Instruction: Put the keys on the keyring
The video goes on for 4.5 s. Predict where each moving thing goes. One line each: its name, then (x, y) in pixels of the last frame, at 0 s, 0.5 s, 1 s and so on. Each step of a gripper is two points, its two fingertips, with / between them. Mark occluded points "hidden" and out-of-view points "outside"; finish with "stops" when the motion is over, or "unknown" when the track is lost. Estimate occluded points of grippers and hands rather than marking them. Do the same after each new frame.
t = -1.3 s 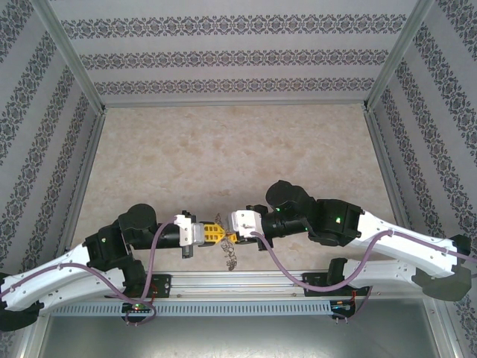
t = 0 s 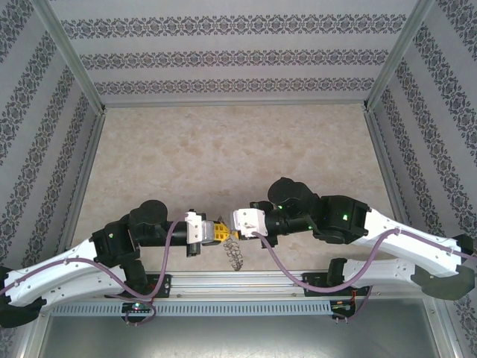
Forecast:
metal disc with keyrings: (230, 243) (231, 210) (223, 176) (216, 170) (227, 188) (229, 190) stops
key with red tag: hidden (233, 175) (223, 159) hidden hidden hidden (240, 213) stops
robot's left gripper: (230, 234)/(230, 234) (220, 205)/(230, 238) (196, 192)/(217, 217) (190, 190)/(214, 212) (200, 191)/(223, 213) (183, 179)/(208, 189) (127, 179)/(155, 173) (121, 178)/(148, 172) (135, 175)/(160, 172) (136, 171)/(161, 169)
robot's right gripper: (233, 231)/(233, 231) (236, 202)/(236, 202) (226, 157)/(226, 157) (222, 161)/(222, 161) (242, 198)/(243, 197) (256, 188)/(277, 173) (306, 168)/(333, 166) (304, 165)/(330, 163) stops

